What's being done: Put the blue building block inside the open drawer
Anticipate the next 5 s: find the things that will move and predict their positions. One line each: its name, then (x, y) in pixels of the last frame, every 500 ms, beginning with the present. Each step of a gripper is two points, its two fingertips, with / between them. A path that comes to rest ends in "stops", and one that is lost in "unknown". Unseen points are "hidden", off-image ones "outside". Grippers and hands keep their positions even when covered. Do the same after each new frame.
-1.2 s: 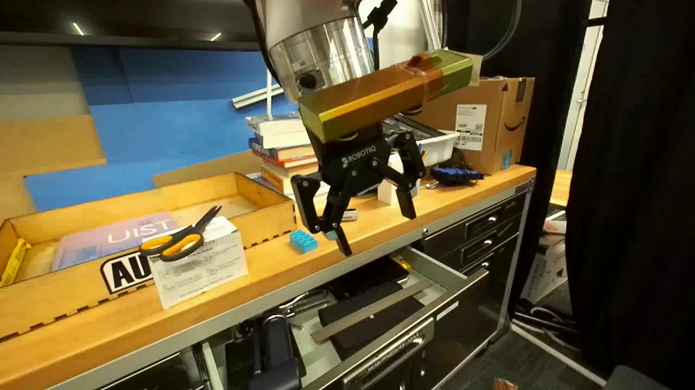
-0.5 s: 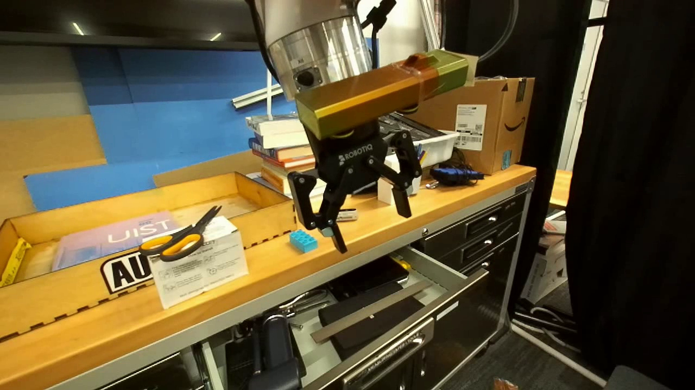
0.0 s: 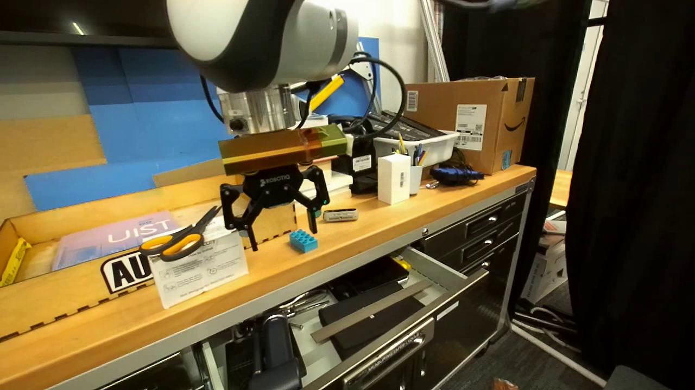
blue building block: (303, 241) (303, 241) (302, 240) (301, 239) (302, 236) (302, 235) (298, 235) (308, 244) (324, 261) (334, 310) (332, 315)
gripper: (313, 230)/(260, 246) (304, 219)/(261, 228) (311, 232)/(273, 242) (312, 238)/(292, 244) (313, 238)/(291, 244) (319, 237)/(283, 248) (309, 244)/(291, 249) (316, 249)/(304, 252) (336, 267)/(322, 271) (342, 298)/(315, 307) (384, 304)/(336, 321)

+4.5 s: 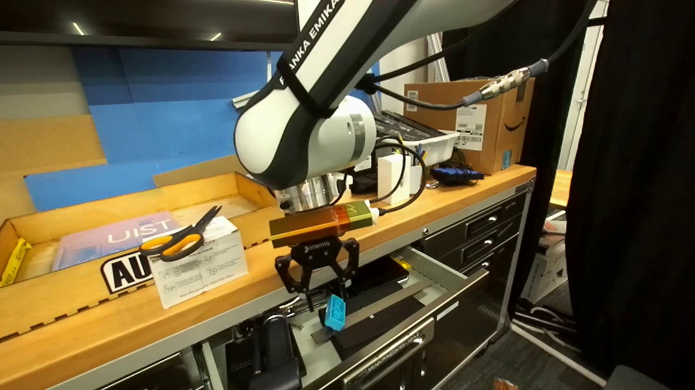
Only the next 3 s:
blue building block: (335, 313) (332, 315) (330, 318) (325, 314) (317, 306) (310, 297) hidden
black metal tool drawer: (352, 329) (353, 330) (354, 331) (347, 329) (334, 324) (322, 319) (305, 311)
gripper: (343, 299)/(315, 307) (388, 307)/(340, 323) (429, 342)/(377, 357) (430, 369)/(377, 386) (434, 377)/outside (391, 360)/(340, 365) (355, 334)/(311, 329)

